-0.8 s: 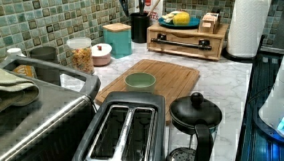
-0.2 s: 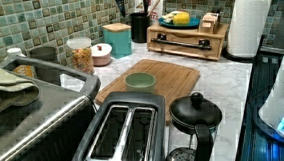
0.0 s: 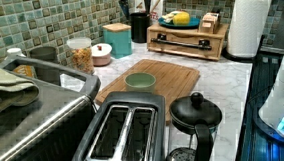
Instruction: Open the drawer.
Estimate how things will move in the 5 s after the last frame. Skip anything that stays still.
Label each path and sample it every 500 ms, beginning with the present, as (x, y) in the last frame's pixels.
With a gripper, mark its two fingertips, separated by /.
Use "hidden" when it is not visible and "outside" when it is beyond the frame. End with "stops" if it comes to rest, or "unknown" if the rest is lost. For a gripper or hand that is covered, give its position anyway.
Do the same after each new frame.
black robot gripper: (128, 20)/(147, 15) (137, 29)/(150, 22) (149, 35)/(160, 25) (160, 39)/(169, 29) (163, 43)/(171, 32) (167, 47)/(173, 36) (170, 51)/(176, 39) (171, 53)/(178, 41) (169, 55)/(176, 43) stops

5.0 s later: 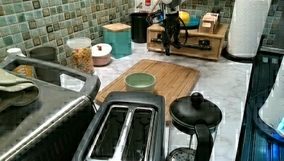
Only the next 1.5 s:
wooden drawer with black handle: (187, 39) (183, 44) (180, 49) (177, 52)
black robot gripper: (167, 56)/(174, 44) (159, 62)/(167, 50) (150, 68)/(160, 56) (144, 72)/(154, 60)

